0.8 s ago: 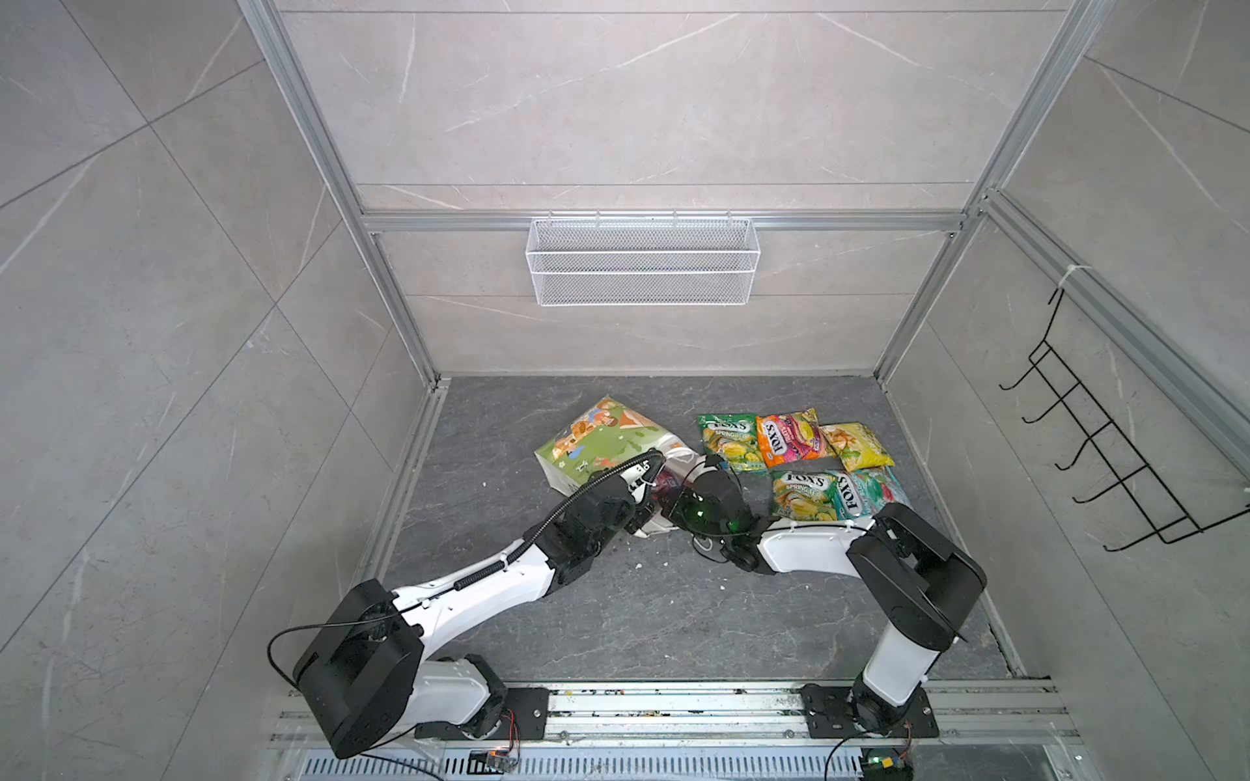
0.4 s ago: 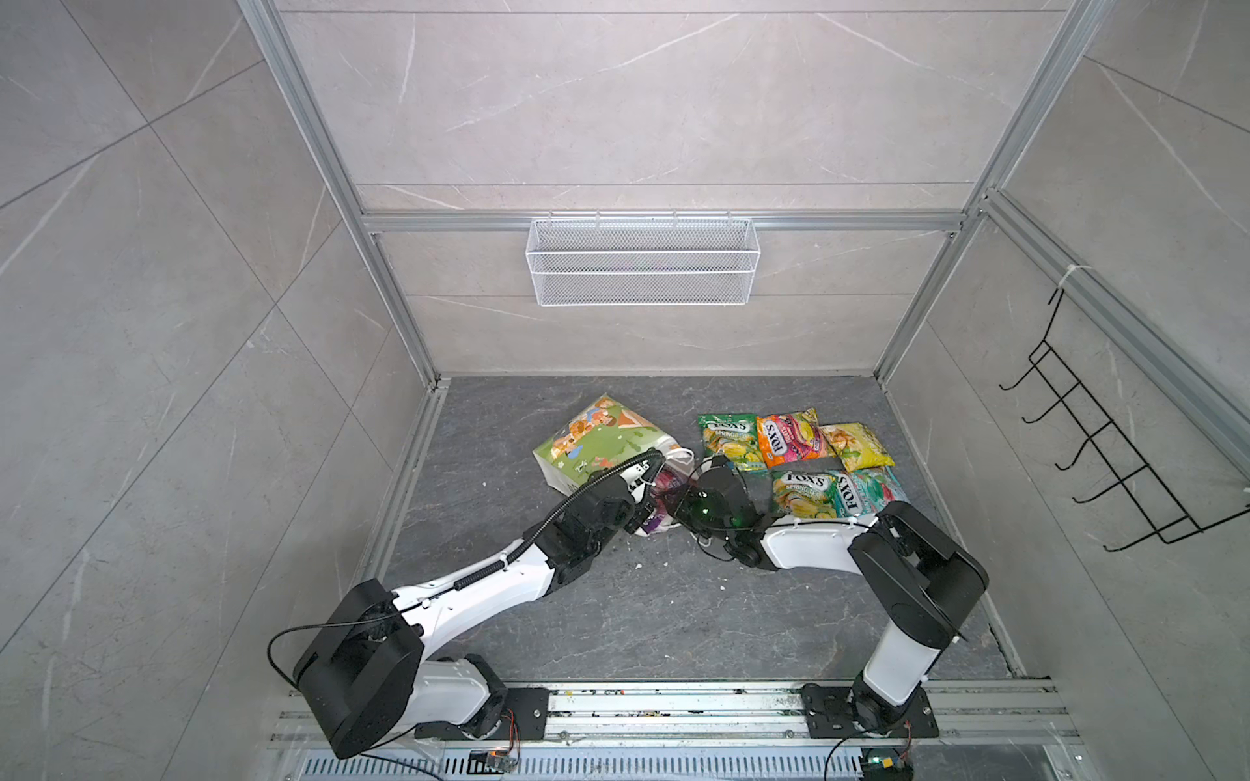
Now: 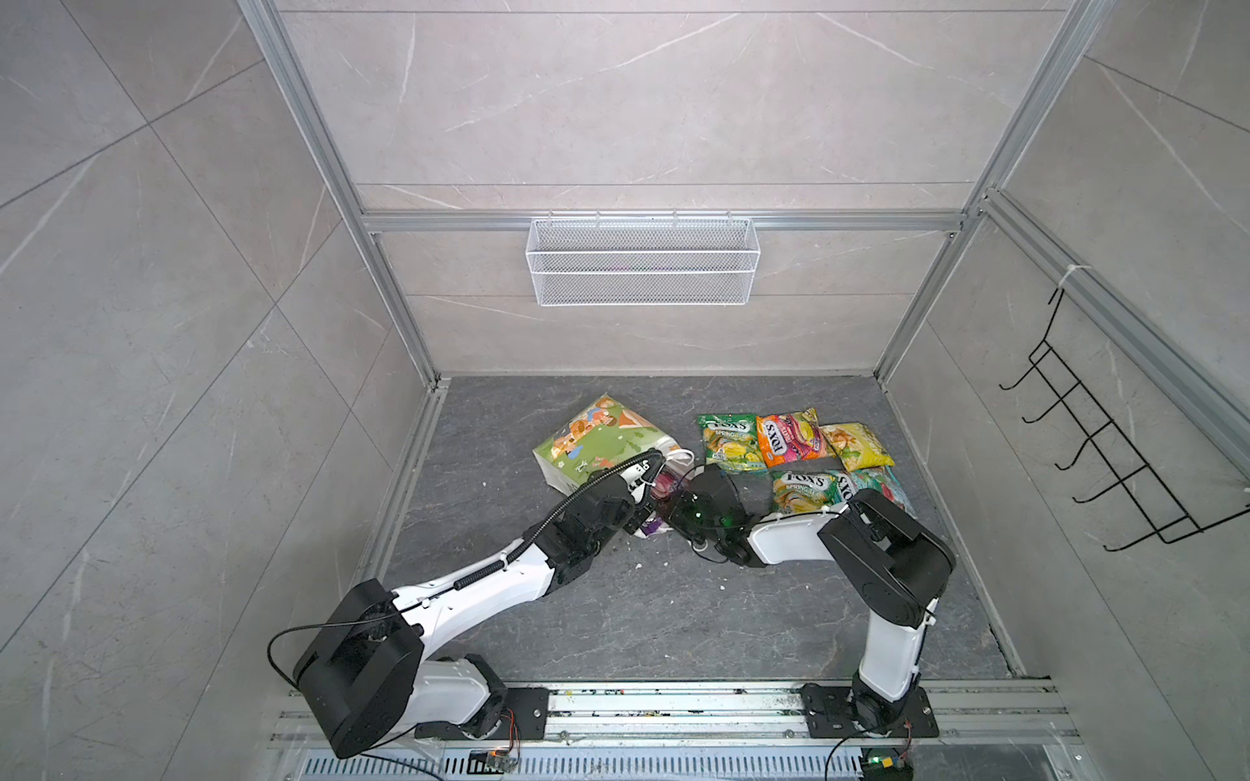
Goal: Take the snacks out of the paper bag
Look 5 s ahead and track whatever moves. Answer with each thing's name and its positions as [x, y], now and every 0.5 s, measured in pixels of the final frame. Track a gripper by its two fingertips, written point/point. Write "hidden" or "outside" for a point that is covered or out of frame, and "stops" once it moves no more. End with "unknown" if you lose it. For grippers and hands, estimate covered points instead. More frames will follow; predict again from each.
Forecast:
purple Fox's candy packet: [658, 500] [658, 500] [670, 471] [683, 438] [715, 409] [765, 412] [774, 440] [754, 506] [728, 517] stops
robot's left gripper: [641, 474]/[642, 475] [641, 474]/[642, 475] [642, 466]/[643, 467] [627, 435]/[628, 435] [618, 421]/[619, 422] [589, 410]/[590, 410] [587, 435]/[588, 435] [571, 431]/[596, 429] [533, 425]/[571, 425] [512, 470]/[539, 461] [534, 484]/[554, 476]
robot's right gripper: [656, 504]/[667, 513] [656, 501]/[656, 501] [655, 484]/[656, 484] [674, 449]/[675, 449] [724, 398]/[724, 398] [792, 396]/[792, 396] [784, 436]/[784, 436] [762, 501]/[763, 501] [732, 512]/[733, 512] [734, 510]/[751, 505] [756, 494]/[763, 493]

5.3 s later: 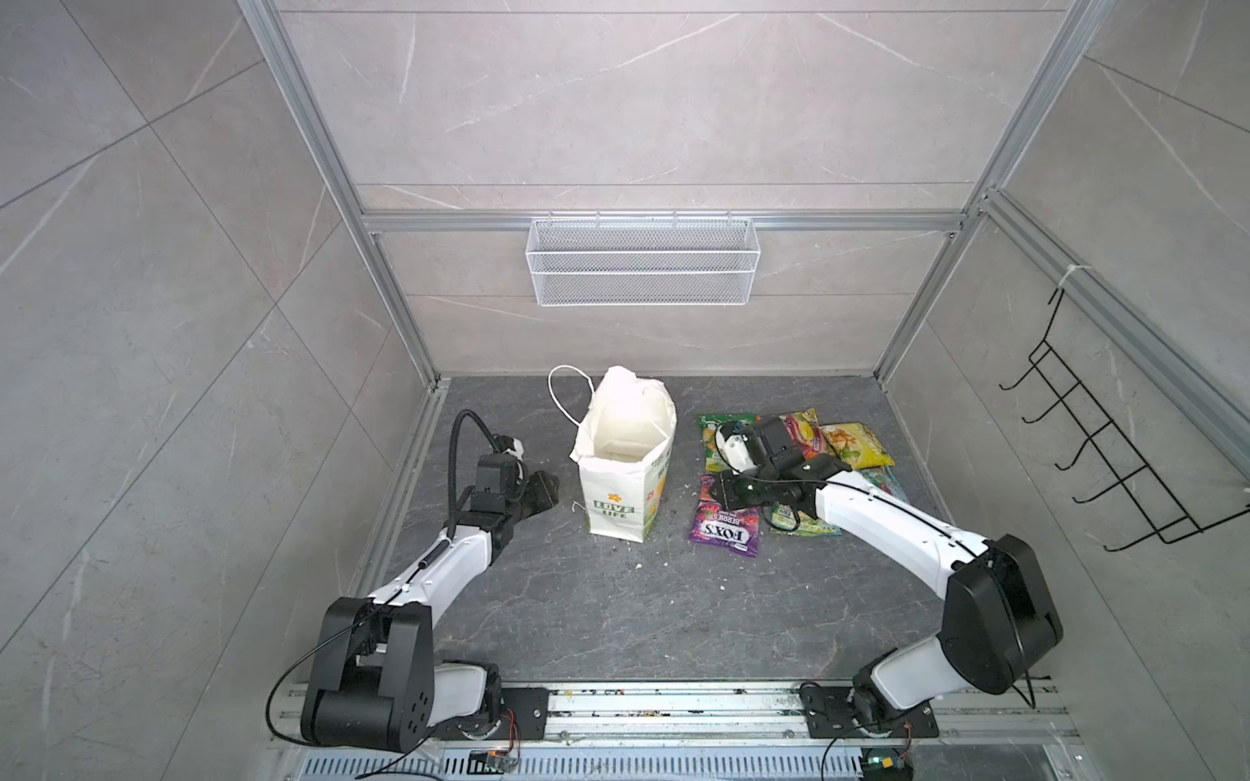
robot's left gripper: [537, 489]/[557, 481] [552, 498]/[570, 491] [558, 502]/[576, 497] [566, 501]/[583, 496] [586, 513]/[602, 508] [514, 475]/[552, 470] [473, 499]/[525, 493] [465, 500]/[513, 494] [480, 501]/[527, 500] [467, 490]/[514, 485] [468, 492]/[515, 487]
robot's right gripper: [711, 493]/[718, 492] [686, 521]/[692, 521] [699, 520]/[705, 520] [702, 511]/[712, 512] [721, 442]/[739, 444] [774, 447]/[814, 450] [800, 490]/[845, 494] [802, 484]/[847, 489] [803, 480]/[846, 483] [793, 483]/[835, 484] [791, 480]/[838, 482]

